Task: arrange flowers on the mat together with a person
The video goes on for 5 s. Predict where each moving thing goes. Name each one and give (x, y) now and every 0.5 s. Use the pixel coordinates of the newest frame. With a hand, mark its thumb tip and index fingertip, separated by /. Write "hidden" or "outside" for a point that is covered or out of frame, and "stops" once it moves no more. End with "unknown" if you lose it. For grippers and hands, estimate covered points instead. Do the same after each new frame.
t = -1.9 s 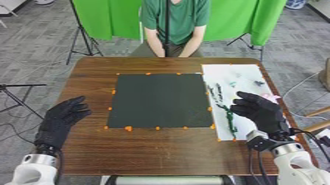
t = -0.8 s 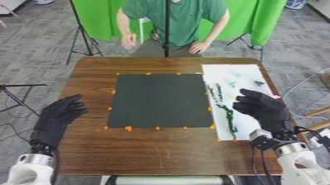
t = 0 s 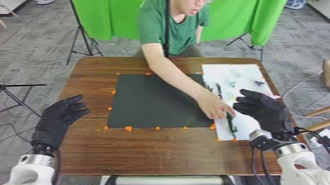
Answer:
green leafy stem: (230, 121) (230, 122) (192, 120) (153, 117) (131, 115) (131, 115) stops
left black-gloved robot hand: (89, 110)/(82, 96) (87, 112)/(80, 97) (87, 111)/(80, 96) (86, 110)/(79, 95) (86, 109)/(79, 94) (86, 109)/(79, 95) (85, 109)/(78, 95) stops
right black-gloved robot hand: (233, 106)/(240, 91) (234, 105)/(241, 90) (233, 105)/(241, 90) (233, 105)/(241, 90) (234, 105)/(241, 90) (236, 106)/(241, 90) (240, 104)/(245, 88) (243, 106)/(249, 88) (268, 108)/(278, 100) (276, 115)/(289, 110) (279, 123)/(295, 121)
human hand on the left: (225, 115)/(235, 115) (227, 119)/(232, 122) (190, 116)/(193, 119) (153, 112)/(154, 117) (133, 109)/(130, 113) (139, 105)/(129, 109) (138, 101)/(133, 105) (127, 53)/(121, 60) (158, 56)/(156, 60) (164, 56)/(163, 60) (164, 57)/(163, 60)
human hand on the right: (196, 46)/(197, 50) (196, 45)/(197, 49) (196, 45)/(197, 49) (196, 44)/(197, 49) (196, 44)/(197, 49) (196, 45)/(197, 49) (196, 46)/(198, 51) (200, 54)/(202, 59) (188, 56)/(190, 60) (183, 57)/(184, 61) (180, 57)/(181, 61)

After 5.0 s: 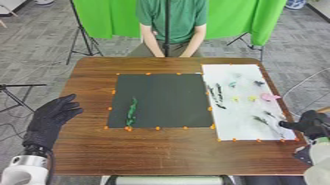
thin three-branched sprig: (271, 124) (271, 123) (270, 122) (260, 116) (203, 98) (162, 109) (159, 111) stops
left black-gloved robot hand: (82, 110)/(76, 95) (83, 110)/(76, 95) (83, 109)/(76, 95) (83, 109)/(76, 95) (84, 112)/(76, 97) (86, 112)/(80, 98) (87, 112)/(81, 97) (88, 112)/(82, 97) (89, 111)/(83, 97) (87, 111)/(80, 97) (79, 110)/(72, 95)
right black-gloved robot hand: (279, 123)/(295, 121) (274, 125)/(285, 125) (269, 127)/(275, 128) (262, 117)/(269, 121) (209, 96)/(214, 100) (166, 110)/(169, 112) (161, 112)/(164, 114) (158, 112)/(160, 111) (155, 110)/(157, 103) (163, 100)/(167, 88) (215, 94)/(211, 78)

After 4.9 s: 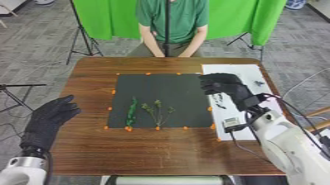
dark forked stem: (217, 96) (217, 96) (217, 96) (217, 96) (217, 92) (206, 91) (187, 104) (184, 109) stops
left black-gloved robot hand: (80, 110)/(73, 96) (74, 106)/(67, 93) (76, 106)/(69, 93) (78, 105)/(71, 93) (81, 106)/(73, 93) (82, 106)/(75, 94) stops
right black-gloved robot hand: (204, 92)/(200, 77) (256, 98)/(258, 84) (253, 104)/(257, 88) (250, 110)/(256, 91) (245, 109)/(253, 90) (237, 108)/(244, 89) (236, 107)/(242, 89) (236, 106)/(241, 88) (235, 106)/(240, 88) (235, 107)/(239, 88) (235, 104)/(235, 87)
human hand on the left: (164, 57)/(163, 60) (141, 52)/(139, 57) (175, 73)/(174, 78) (209, 94)/(210, 99) (215, 95)/(217, 98) (205, 92)/(206, 96) (185, 105)/(184, 110) (184, 110)/(181, 114) (163, 85)/(159, 89) (140, 50)/(136, 53) (165, 56)/(163, 60)
human hand on the right: (180, 57)/(181, 61) (195, 54)/(198, 59) (196, 51)/(198, 55) (196, 47)/(198, 51) (196, 46)/(198, 50) (196, 46)/(198, 50) (196, 46)/(198, 50) (196, 46)/(198, 50) (197, 47)/(198, 51) (193, 50)/(194, 54) (182, 56)/(183, 60)

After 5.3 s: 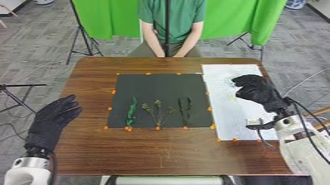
pale yellow flower: (235, 99) (235, 99) (235, 99) (235, 100) (226, 96) (163, 94) (148, 101) (132, 108) (122, 113) stops
left black-gloved robot hand: (81, 109)/(75, 96) (81, 110)/(74, 97) (82, 109)/(74, 96) (81, 109)/(74, 96) (79, 108)/(71, 95) (68, 109)/(61, 96) (73, 108)/(66, 94) (77, 106)/(71, 92) (80, 105)/(74, 91) (79, 106)/(72, 93) (77, 109)/(70, 95)
right black-gloved robot hand: (236, 95)/(232, 80) (242, 102)/(240, 89) (238, 101)/(237, 91) (237, 102)/(238, 98) (230, 99)/(230, 95) (168, 94)/(166, 89) (151, 98)/(147, 94) (133, 102)/(129, 98) (123, 104)/(117, 97) (125, 98)/(115, 88) (165, 96)/(156, 85)

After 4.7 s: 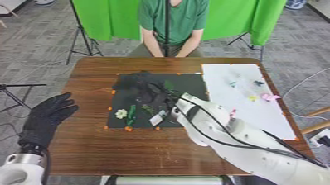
pale yellow flower: (253, 98) (253, 98) (253, 98) (253, 98) (253, 98) (245, 94) (175, 83) (133, 82) (133, 88) (134, 95) (134, 95)
right black-gloved robot hand: (126, 95)/(114, 85) (191, 98)/(184, 86) (213, 104)/(210, 91) (235, 109)/(236, 95) (247, 113)/(251, 98) (246, 112)/(250, 97) (244, 110)/(248, 95) (243, 109)/(247, 94) (243, 109)/(247, 93) (243, 108)/(246, 92) (259, 100)/(263, 84)
human hand on the left: (165, 57)/(163, 60) (165, 55)/(163, 59) (192, 70)/(192, 70) (220, 84)/(222, 80) (243, 97)/(247, 92) (240, 96)/(244, 94) (171, 82)/(172, 83) (136, 70)/(135, 74) (149, 62)/(147, 66) (161, 53)/(159, 58) (164, 55)/(162, 60)
human hand on the right: (175, 57)/(176, 61) (175, 54)/(177, 59) (183, 50)/(185, 55) (191, 46)/(192, 50) (195, 43)/(196, 47) (194, 42)/(196, 46) (194, 43)/(195, 47) (195, 45)/(198, 50) (197, 47)/(201, 53) (199, 50)/(205, 55) (183, 55)/(186, 59)

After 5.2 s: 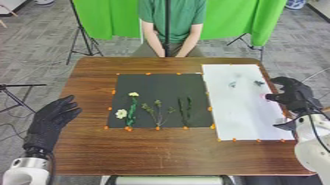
pink flower: (269, 97) (269, 97) (266, 96) (237, 90) (169, 93) (158, 97) (148, 101) stops
left black-gloved robot hand: (81, 109)/(74, 96) (82, 109)/(74, 95) (82, 108)/(74, 95) (82, 108)/(75, 95) (85, 108)/(78, 95) (86, 108)/(79, 95) (87, 107)/(80, 94) (86, 108)/(79, 95) (85, 108)/(78, 96) (83, 109)/(76, 96) (90, 106)/(83, 92)
right black-gloved robot hand: (265, 96)/(270, 80) (268, 101)/(274, 89) (266, 100)/(269, 94) (240, 93)/(240, 87) (174, 95)/(171, 88) (162, 98)/(157, 91) (150, 102)/(144, 94) (157, 90)/(152, 79) (164, 78)/(159, 64) (219, 98)/(217, 80) (249, 110)/(257, 91)
human hand on the left: (165, 56)/(163, 60) (165, 56)/(163, 60) (165, 56)/(163, 60) (165, 56)/(163, 60) (165, 56)/(163, 60) (165, 56)/(163, 60) (165, 56)/(163, 60) (165, 56)/(163, 60) (165, 56)/(163, 60) (166, 54)/(163, 59) (143, 51)/(145, 56)
human hand on the right: (177, 57)/(178, 61) (177, 57)/(178, 61) (177, 57)/(178, 61) (177, 57)/(178, 61) (177, 57)/(178, 61) (177, 57)/(178, 61) (177, 57)/(178, 61) (177, 57)/(178, 61) (177, 57)/(178, 61) (174, 54)/(176, 59) (198, 55)/(201, 59)

